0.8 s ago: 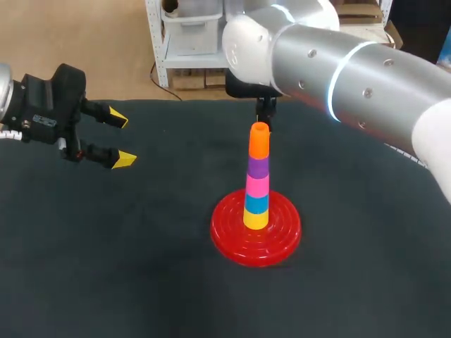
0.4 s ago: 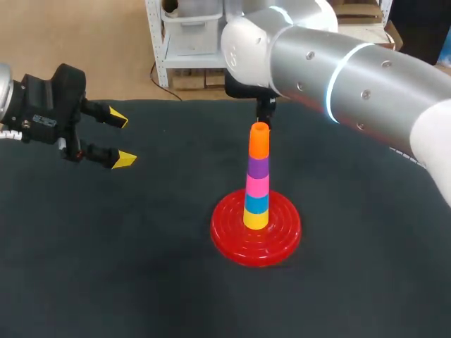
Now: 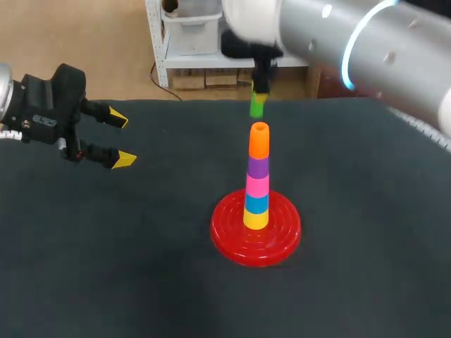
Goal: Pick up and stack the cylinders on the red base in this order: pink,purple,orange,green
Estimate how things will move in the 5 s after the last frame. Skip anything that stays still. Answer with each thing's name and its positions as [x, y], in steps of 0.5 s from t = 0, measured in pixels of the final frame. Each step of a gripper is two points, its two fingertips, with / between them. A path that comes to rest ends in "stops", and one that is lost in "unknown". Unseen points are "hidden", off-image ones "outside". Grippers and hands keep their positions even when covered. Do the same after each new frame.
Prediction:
green cylinder: [257, 104] [248, 58] [267, 58] [274, 66] [265, 78] [258, 94] [261, 96] [267, 104] [265, 111] [265, 115] [264, 115]
right gripper: [254, 92]/[259, 103] [241, 45]/[251, 54] [260, 44]/[271, 52] [266, 52]/[278, 59] [255, 65]/[268, 73] [249, 81]/[262, 90] [253, 82]/[266, 93] [258, 91]/[272, 101] [254, 98]/[268, 106] [254, 103]/[268, 111] [254, 103]/[267, 111]

